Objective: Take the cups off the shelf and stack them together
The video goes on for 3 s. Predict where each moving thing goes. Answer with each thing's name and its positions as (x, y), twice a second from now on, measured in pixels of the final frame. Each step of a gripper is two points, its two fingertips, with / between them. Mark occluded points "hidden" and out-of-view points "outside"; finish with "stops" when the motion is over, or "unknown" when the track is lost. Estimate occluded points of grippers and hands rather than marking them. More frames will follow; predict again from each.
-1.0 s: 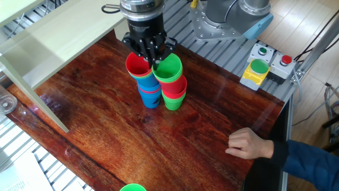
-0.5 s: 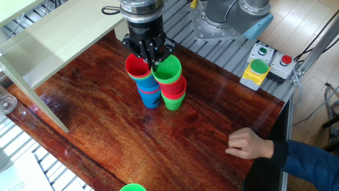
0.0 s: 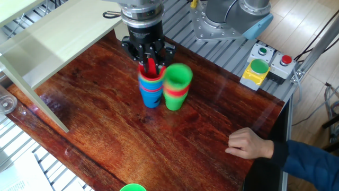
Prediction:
gripper: (157, 71)/(151, 69) (119, 58)/(118, 58) (73, 36)/(72, 35) (79, 24)/(79, 23) (94, 26)/(94, 26) (106, 32)/(105, 32) (113, 32)/(113, 32)

